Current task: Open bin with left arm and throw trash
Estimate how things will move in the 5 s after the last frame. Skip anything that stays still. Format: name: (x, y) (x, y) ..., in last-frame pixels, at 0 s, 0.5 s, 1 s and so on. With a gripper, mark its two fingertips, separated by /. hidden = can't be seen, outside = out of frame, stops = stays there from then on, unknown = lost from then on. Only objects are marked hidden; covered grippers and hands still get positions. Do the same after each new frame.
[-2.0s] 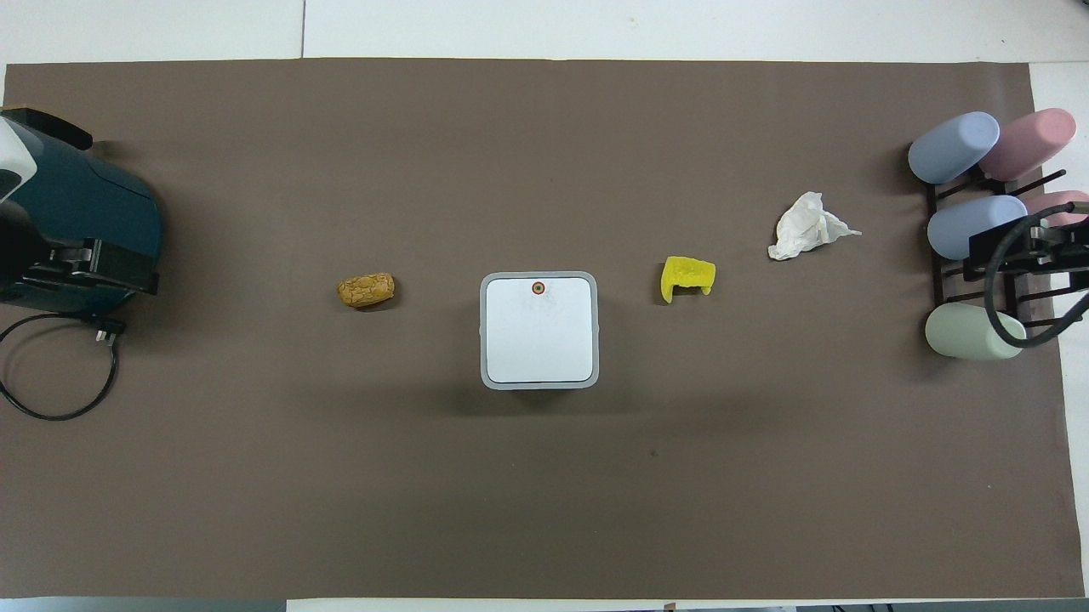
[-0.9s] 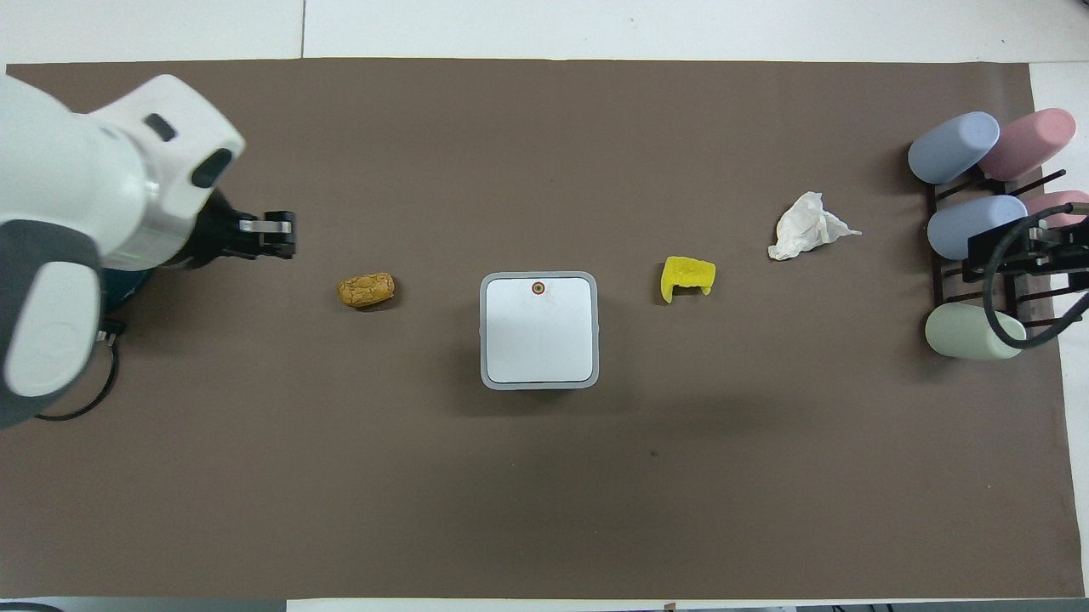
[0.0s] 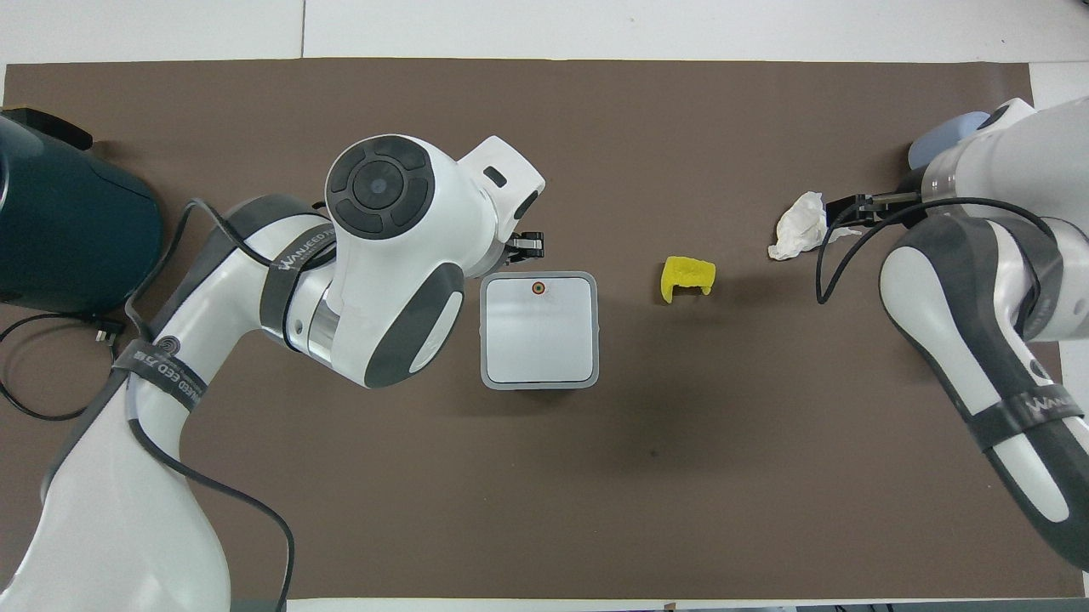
white bin lid: (539, 330) (539, 330) (539, 330) (539, 330) (539, 330) (539, 348) (538, 372) stops
crumpled white tissue: (810, 226) (810, 226) (810, 226) (810, 226) (811, 223) (804, 218) (751, 226) (628, 256) (554, 286) (538, 309) (535, 320)
robot's left gripper: (500, 253)/(499, 253) (524, 267)/(524, 267) (534, 277)/(534, 277) (536, 284)/(536, 284) (537, 285)/(536, 285) (496, 280)/(495, 280) (352, 257)/(330, 254) (332, 262)/(267, 247) (344, 255)/(280, 259) (348, 241)/(308, 292) (361, 253)/(358, 316)
robot's right gripper: (904, 216)/(834, 220) (849, 195)/(791, 212) (827, 210)/(774, 231) (825, 223)/(773, 244) (819, 234)/(778, 250) (803, 234)/(801, 235) (761, 235)/(759, 235) (610, 272)/(608, 271) (551, 298)/(550, 298) (559, 319)/(524, 306) (600, 321)/(533, 307)

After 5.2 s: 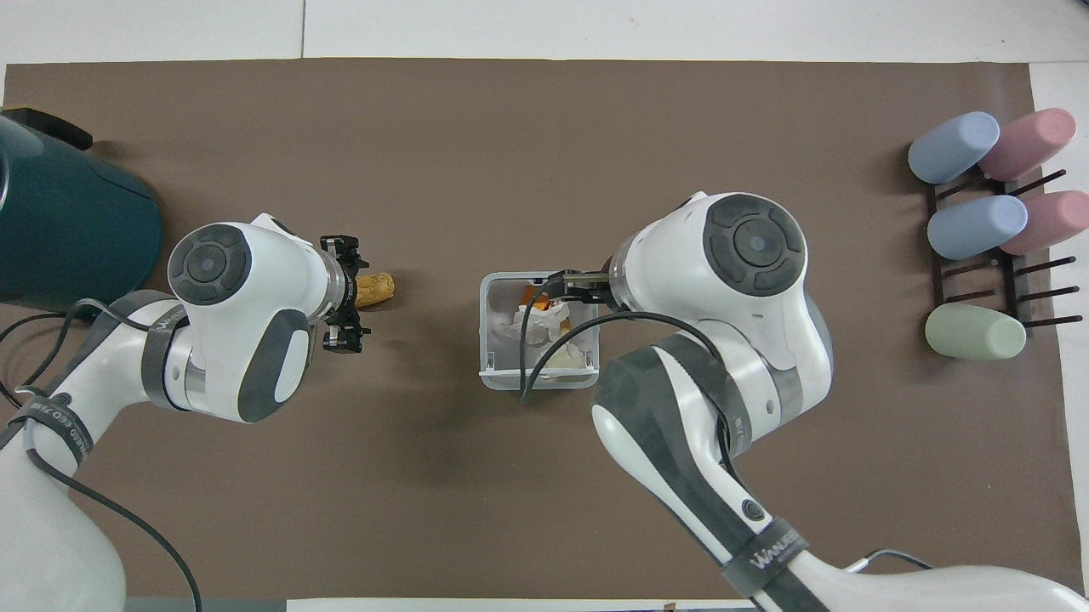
brown food scrap: (366, 291) (366, 291) (367, 267) (430, 268) (507, 289) (525, 328) (519, 353) stops
yellow peel piece: hidden (687, 277) (680, 282) (683, 280) (694, 273) (720, 254) (706, 253) (631, 256) (560, 285) (529, 324) (539, 350)
robot's left gripper: (358, 263)/(361, 324) (360, 268)/(369, 324) (362, 265)/(366, 291) (396, 190)/(387, 218) (513, 261)/(487, 276) (537, 304)/(509, 312) (549, 314)/(497, 325) (513, 261)/(447, 283) (297, 193)/(224, 218) (162, 233)/(75, 242) (148, 263)/(54, 271)
robot's right gripper: (640, 294)/(572, 292) (721, 253)/(662, 269) (720, 279)/(666, 297) (699, 287)/(679, 294) (699, 288)/(697, 288) (729, 272)/(728, 272) (697, 286)/(696, 286) (642, 280)/(640, 280) (549, 309)/(548, 309) (533, 346)/(513, 341) (579, 328)/(511, 310)

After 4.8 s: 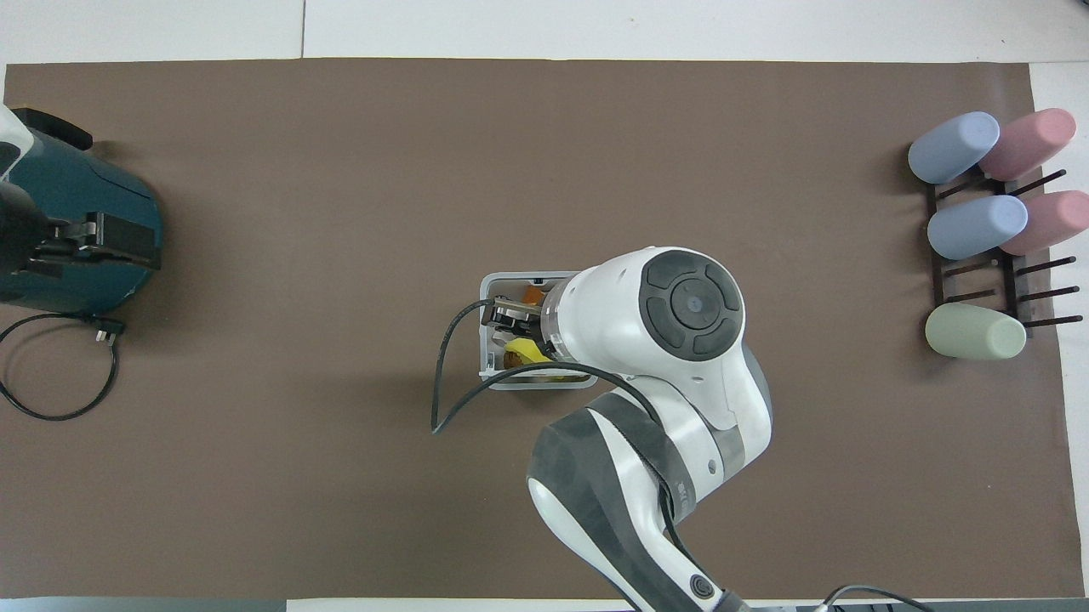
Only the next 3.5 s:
robot's left gripper: (148, 255)/(53, 263) (145, 263)/(51, 271) (151, 276)/(56, 283) (154, 277)/(60, 283) (146, 274)/(51, 281) stops
robot's right gripper: (560, 339)/(505, 324) (653, 270)/(584, 256) (827, 234)/(751, 229) (990, 239)/(901, 237) (1044, 245)/(950, 240) (1033, 259)/(940, 254) (1030, 277)/(937, 272) (1026, 277)/(934, 273)

